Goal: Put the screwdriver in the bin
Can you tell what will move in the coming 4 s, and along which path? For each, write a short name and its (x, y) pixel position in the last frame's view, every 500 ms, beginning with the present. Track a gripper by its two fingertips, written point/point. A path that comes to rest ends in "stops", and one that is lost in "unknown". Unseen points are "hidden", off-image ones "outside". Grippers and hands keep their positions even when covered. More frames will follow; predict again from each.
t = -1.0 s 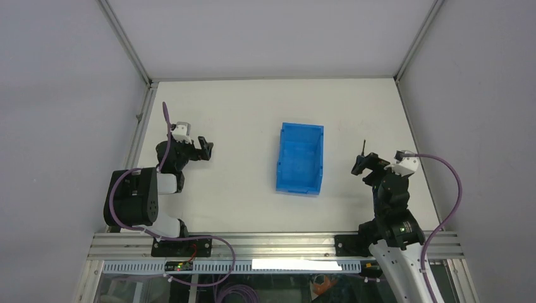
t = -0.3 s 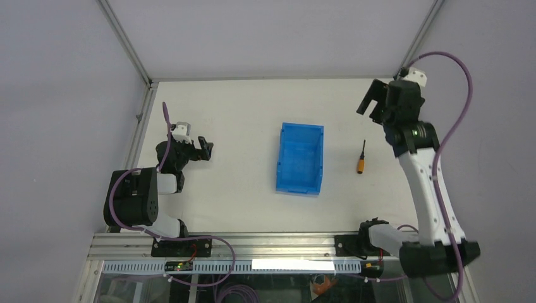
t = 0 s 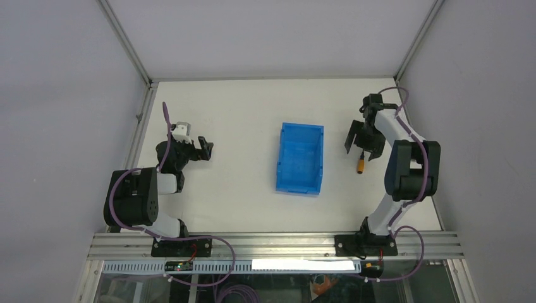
orange-handled screwdriver: (362, 157) (362, 157) (358, 157) (318, 154) (296, 164) stops
robot's right gripper: (350, 152)/(369, 158) (355, 163)/(364, 167) (357, 164)/(360, 165) (315, 151)/(319, 151) (295, 174)/(299, 173) (291, 174)/(297, 174) (291, 162)/(304, 162) (321, 136)/(348, 139) (341, 164)/(364, 172)

